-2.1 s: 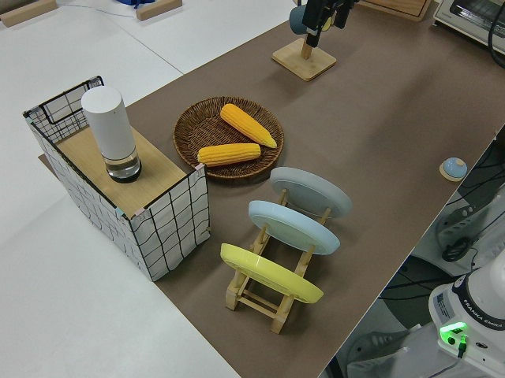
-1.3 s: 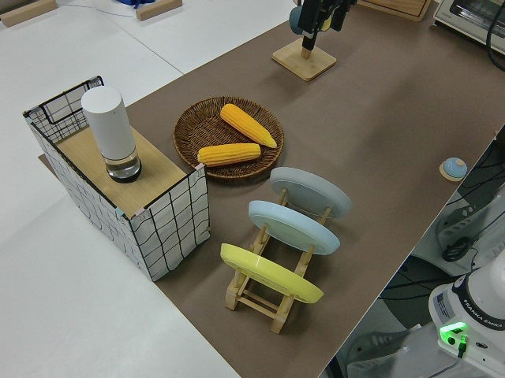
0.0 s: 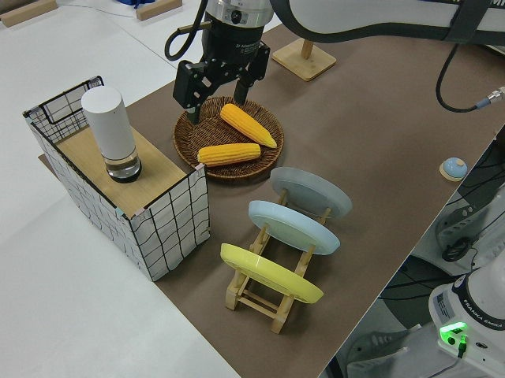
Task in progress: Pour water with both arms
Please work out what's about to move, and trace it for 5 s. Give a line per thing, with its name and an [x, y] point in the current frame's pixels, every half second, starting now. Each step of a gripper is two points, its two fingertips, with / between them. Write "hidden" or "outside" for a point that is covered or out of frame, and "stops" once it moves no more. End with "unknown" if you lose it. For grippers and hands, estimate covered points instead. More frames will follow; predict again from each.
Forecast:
white and clear water bottle: [113, 135] [113, 135] [113, 135] [113, 135] [113, 135] [113, 135] [113, 135] [113, 134] [112, 134] [111, 130] [108, 123]
robot's left gripper: [227, 112]/[183, 132] [193, 117]/[147, 138] [168, 124]/[122, 150] [151, 125]/[108, 151] [139, 129]/[98, 156] [138, 129]/[98, 157] [135, 128]/[95, 155] [126, 133]/[99, 151] [126, 133]/[99, 151] [126, 132]/[99, 151] [123, 122]/[96, 141]
robot's right gripper: outside outside outside outside outside outside/[337, 3] outside/[335, 2] outside outside stops

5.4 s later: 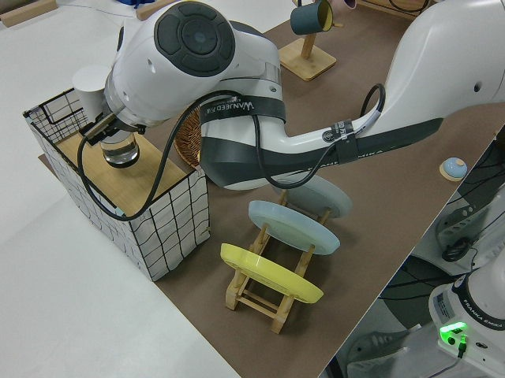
white and clear water bottle: [107, 117] [109, 109] [112, 102] [117, 92] [130, 76] [144, 62] [163, 54] [211, 47] [260, 41] [300, 48] [341, 56]
pink mug: [342, 2] [343, 1] [343, 1] [343, 1] hidden hidden hidden hidden hidden hidden [402, 32]
robot's left gripper: [122, 117]/[94, 136] [124, 106]/[97, 125] [128, 102]/[100, 122] [131, 93]/[102, 113] [140, 80]/[110, 99] [166, 61]/[137, 81] [200, 57]/[175, 76] [245, 48]/[224, 66] [287, 47]/[268, 63] [320, 57]/[302, 71] [354, 60]/[336, 74]
robot's right gripper: outside outside outside outside outside outside outside outside outside [414, 10]/[413, 11] [416, 24]/[415, 24]

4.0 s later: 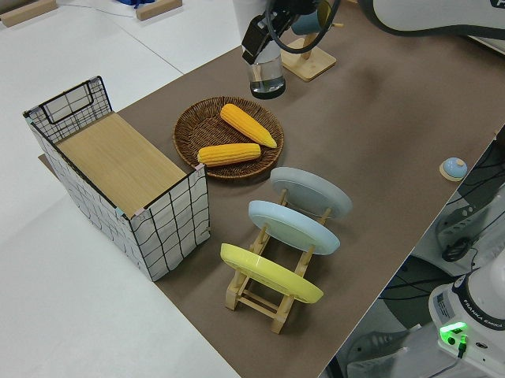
white and clear water bottle: [260, 41] [300, 48] [341, 56] [360, 68] [364, 77] [364, 85] [365, 88] [365, 89] [371, 94] [377, 99] [381, 105]
pink mug: hidden hidden [402, 32] hidden hidden [346, 117] [345, 120] [342, 124] stops
robot's left gripper: [287, 47]/[268, 63] [320, 57]/[302, 71] [354, 60]/[336, 74] [371, 77]/[354, 91] [371, 84]/[354, 98] [371, 89]/[355, 103] [371, 91]/[355, 105] [371, 91]/[355, 105] [372, 92]/[355, 106] [380, 99]/[363, 111] [389, 108]/[372, 118]
robot's right gripper: outside [414, 10]/[413, 11] [416, 24]/[415, 24] [399, 42]/[398, 42] [380, 75]/[378, 75] [364, 107]/[362, 107] [358, 124]/[356, 124] [366, 122]/[348, 120] [374, 101]/[348, 99] [381, 72]/[360, 78] [393, 27]/[382, 42]

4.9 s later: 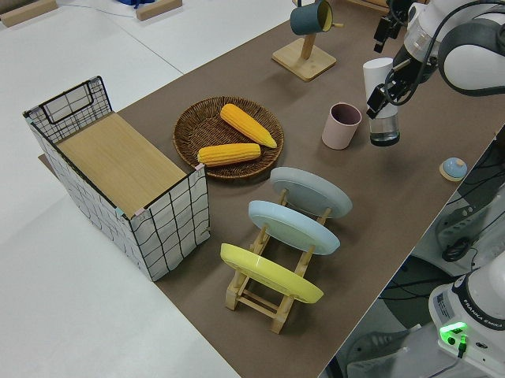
white and clear water bottle: [381, 102] [380, 111] [378, 120] [378, 127] stops
robot's left gripper: [387, 105]/[371, 116] [388, 118]/[371, 128] [383, 127]/[367, 137] [389, 129]/[372, 139] stops
robot's right gripper: [390, 38]/[376, 52] outside/[396, 8] outside outside outside outside outside outside stops

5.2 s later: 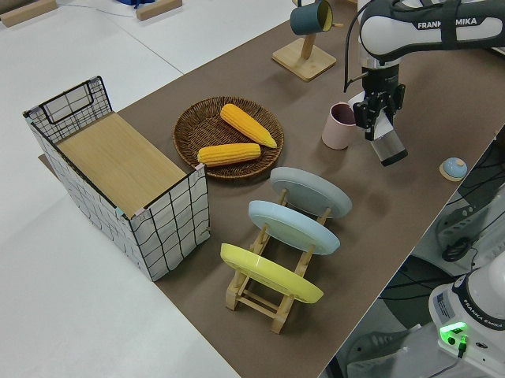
white and clear water bottle: [378, 128] [379, 128] [379, 127] [379, 126] [376, 124] [375, 122] [378, 118] [352, 101] [322, 82] [271, 64] [217, 51]
robot's left gripper: [386, 130]/[370, 140] [387, 130]/[370, 139] [387, 128]/[371, 137] [387, 128]/[372, 138] [386, 125]/[370, 135] [382, 126]/[367, 136] [385, 120]/[372, 132] [362, 115]/[352, 128] [328, 94]/[317, 109] [286, 52]/[272, 68] [224, 52]/[206, 71]

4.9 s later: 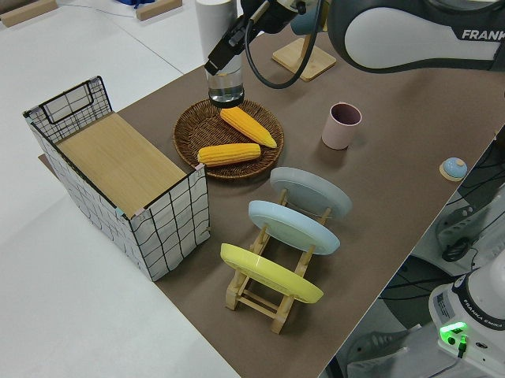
white and clear water bottle: [221, 49] [189, 65] [158, 82] [128, 99] [125, 115] [122, 131] [120, 143] stops
robot's left gripper: [230, 50]/[214, 68] [191, 60]/[168, 79] [154, 88]/[128, 108] [137, 107]/[111, 126] [134, 130]/[108, 150] [134, 140]/[109, 160] [138, 131]/[100, 162] [147, 132]/[106, 161] [193, 124]/[152, 158] [232, 104]/[194, 136] [269, 66]/[233, 91]

